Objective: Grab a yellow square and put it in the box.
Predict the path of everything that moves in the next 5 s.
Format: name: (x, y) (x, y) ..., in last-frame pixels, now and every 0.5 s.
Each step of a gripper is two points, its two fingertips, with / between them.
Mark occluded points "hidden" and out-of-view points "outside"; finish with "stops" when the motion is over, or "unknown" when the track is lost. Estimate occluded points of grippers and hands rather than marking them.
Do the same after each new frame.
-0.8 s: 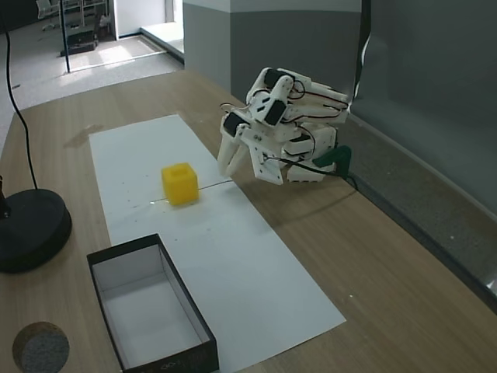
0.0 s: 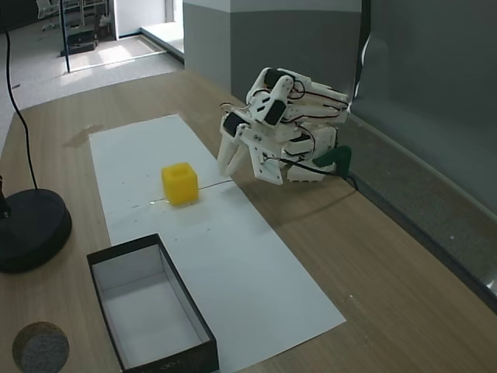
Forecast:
yellow cube: (180, 184) (180, 184) (180, 184) (181, 184) (181, 184) (170, 169) (155, 149) (139, 195) (144, 249) (164, 322) (173, 337)
gripper: (224, 176)/(224, 176) (190, 157)/(181, 148) (188, 140)/(158, 119) (199, 162)/(156, 162) (201, 175)/(158, 179) (192, 183)/(173, 184) (168, 146)/(147, 139) (143, 200)/(119, 194) (162, 256)/(138, 258) (162, 254)/(122, 258) (130, 103)/(129, 102)

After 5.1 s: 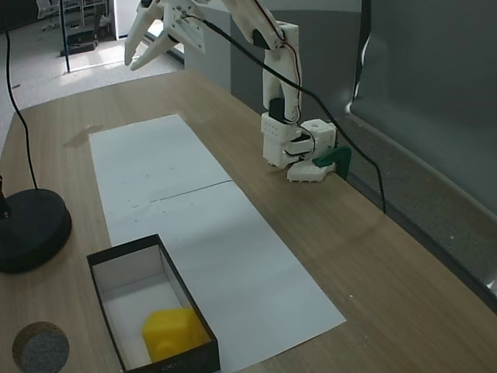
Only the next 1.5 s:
gripper: (130, 64)/(129, 63) (210, 32)/(209, 31) (215, 47)/(215, 47) (186, 135)/(186, 135)

